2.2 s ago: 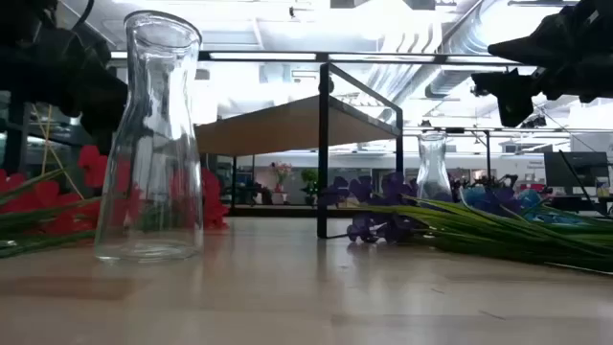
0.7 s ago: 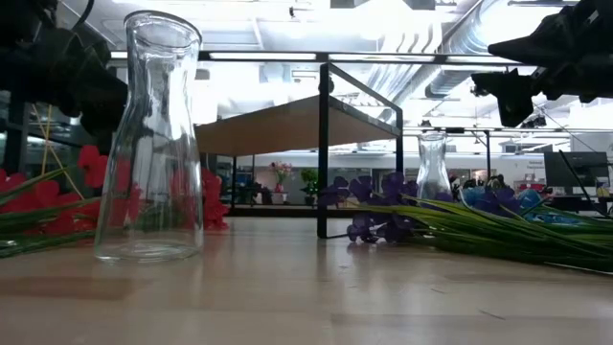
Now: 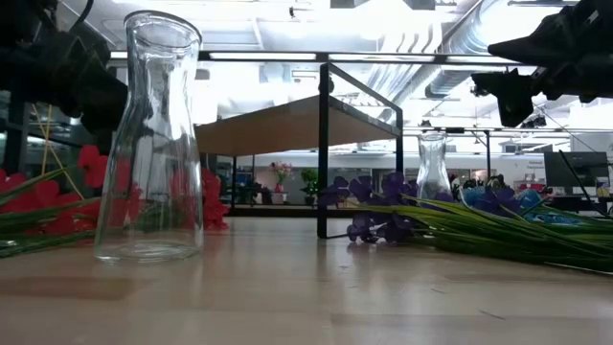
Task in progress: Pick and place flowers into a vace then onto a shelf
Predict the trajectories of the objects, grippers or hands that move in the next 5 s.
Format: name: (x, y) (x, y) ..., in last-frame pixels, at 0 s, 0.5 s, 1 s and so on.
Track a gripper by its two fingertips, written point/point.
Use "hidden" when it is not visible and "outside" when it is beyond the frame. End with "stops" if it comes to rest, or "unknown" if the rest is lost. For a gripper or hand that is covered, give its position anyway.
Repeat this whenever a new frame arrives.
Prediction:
robot's left gripper: (155, 115)/(149, 91) (155, 115)/(149, 91) (155, 114)/(149, 75) (144, 114)/(137, 59) (116, 129)/(112, 73) (114, 131)/(112, 76) (115, 131)/(112, 76) (114, 130)/(111, 74) (112, 127)/(107, 69) stops
robot's right gripper: (489, 52)/(472, 77) (494, 23)/(474, 53) outside outside outside outside/(498, 3) (503, 17)/(519, 26) (540, 92)/(562, 94) (540, 153)/(565, 156) (523, 154)/(548, 156) (500, 171)/(522, 173)

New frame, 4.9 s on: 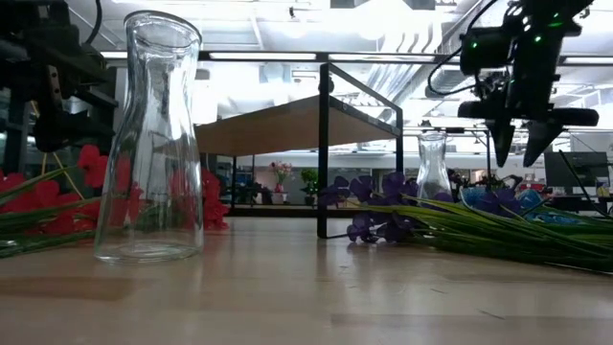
dark red tulip: hidden hidden hidden hidden hidden hidden hidden hidden (507, 184) (513, 135) (489, 57)
robot's right gripper: (501, 167)/(524, 169) (500, 189)/(522, 189) (491, 206)/(513, 205) (491, 214)/(512, 213) (496, 223)/(515, 220) (497, 226)/(513, 223) (503, 225)/(508, 225) (504, 223)/(505, 223) (487, 180)/(487, 180) (489, 127)/(489, 128) (477, 34)/(477, 34)

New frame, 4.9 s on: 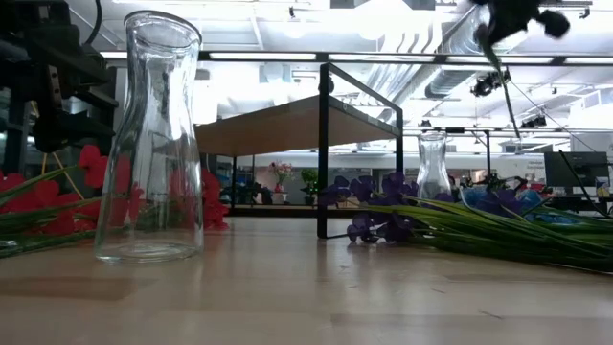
dark red tulip: (495, 63) (466, 33) (442, 12) (449, 3) (465, 3) hidden hidden (464, 8) (465, 21) (463, 33) (455, 45)
robot's right gripper: (480, 51)/(480, 51) (460, 2)/(460, 2) outside outside outside outside outside outside outside outside outside

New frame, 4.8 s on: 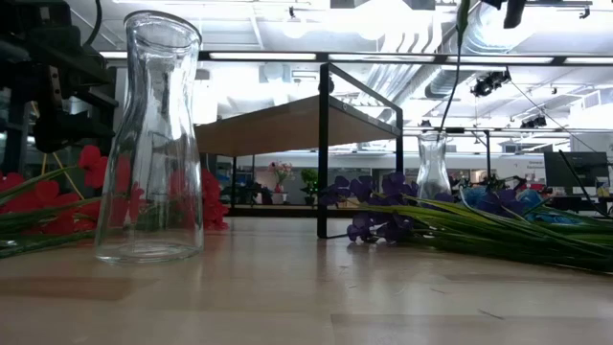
dark red tulip: (460, 40) (447, 52) (440, 65) (437, 81) (435, 97) (433, 103) (429, 103) (435, 102) (441, 101) (446, 100) (451, 100)
robot's right gripper: outside (437, 3)/(437, 3) (426, 18)/(426, 18) (423, 39)/(423, 39) (423, 52)/(423, 52) (418, 61)/(419, 61) (418, 66)/(419, 67) (418, 69)/(420, 74) (415, 62)/(420, 73) (422, 60)/(428, 76) (430, 61)/(435, 78)

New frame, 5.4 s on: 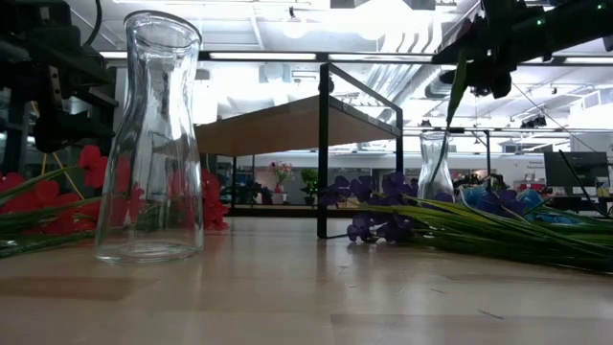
robot's right gripper: (432, 61)/(437, 79) (442, 57)/(446, 76) (451, 59)/(454, 78) (458, 54)/(461, 74) (463, 59)/(466, 79) (480, 58)/(481, 80) (527, 28)/(524, 58) outside/(576, 41) outside/(581, 36) outside outside

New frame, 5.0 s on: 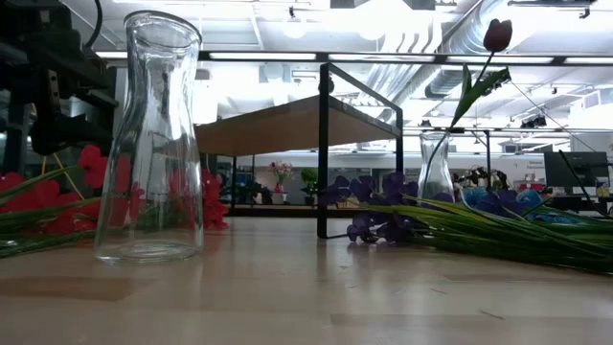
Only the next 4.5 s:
robot's left gripper: (110, 130)/(109, 71) (107, 129)/(104, 69) (107, 129)/(103, 69) (102, 130)/(98, 68) (99, 134)/(96, 73) stops

